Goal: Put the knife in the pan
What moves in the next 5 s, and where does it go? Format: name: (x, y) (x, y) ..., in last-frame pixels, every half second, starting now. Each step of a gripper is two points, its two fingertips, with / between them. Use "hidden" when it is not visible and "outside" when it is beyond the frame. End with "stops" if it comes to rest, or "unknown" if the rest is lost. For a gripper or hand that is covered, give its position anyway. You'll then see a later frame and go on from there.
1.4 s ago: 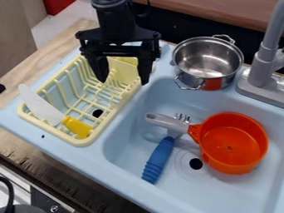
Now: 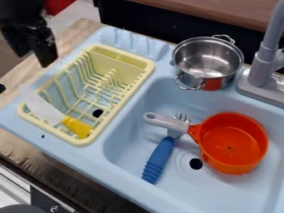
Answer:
toy knife with yellow handle: (55, 115) (55, 115) (55, 115) (55, 115) (56, 115) (56, 115) (59, 93) (61, 74) (94, 69) (140, 86) (198, 112)
black robot gripper: (20, 56)/(46, 66) (15, 67)/(37, 74) (8, 84)/(29, 90) (11, 91)/(31, 97) (16, 96)/(26, 99) (20, 96)/(27, 98) (28, 66)/(34, 66) (27, 44)/(33, 43) (58, 43)/(64, 43) (107, 63)/(114, 62) (169, 91)/(176, 91)

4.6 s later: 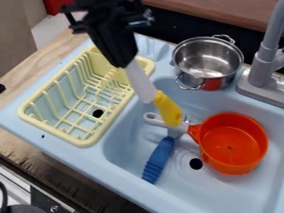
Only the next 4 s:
toy knife with yellow handle: (150, 90) (203, 115) (224, 133) (225, 131) (229, 129) (215, 143) (212, 146) stops
black robot gripper: (117, 67)/(124, 66) (174, 94)/(181, 95) (200, 113)/(209, 114) (199, 113)/(208, 114) (195, 114)/(206, 116) (170, 108)/(209, 112) (157, 100)/(203, 104) (138, 102)/(182, 110) (135, 118)/(177, 131)

